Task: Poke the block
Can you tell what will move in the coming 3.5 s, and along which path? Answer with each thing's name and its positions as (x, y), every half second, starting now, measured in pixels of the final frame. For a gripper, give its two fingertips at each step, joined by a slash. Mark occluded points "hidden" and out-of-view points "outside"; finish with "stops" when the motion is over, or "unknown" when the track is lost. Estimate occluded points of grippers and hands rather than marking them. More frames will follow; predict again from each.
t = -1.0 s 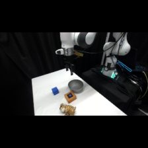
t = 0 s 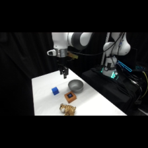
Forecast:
black two-finger robot gripper: (61, 74)/(65, 78) (62, 79)/(63, 80) (65, 84)/(66, 84) (67, 89)/(68, 90) (69, 94)/(70, 94) (70, 95)/(71, 96) (70, 91)/(71, 92) (68, 82)/(72, 85)

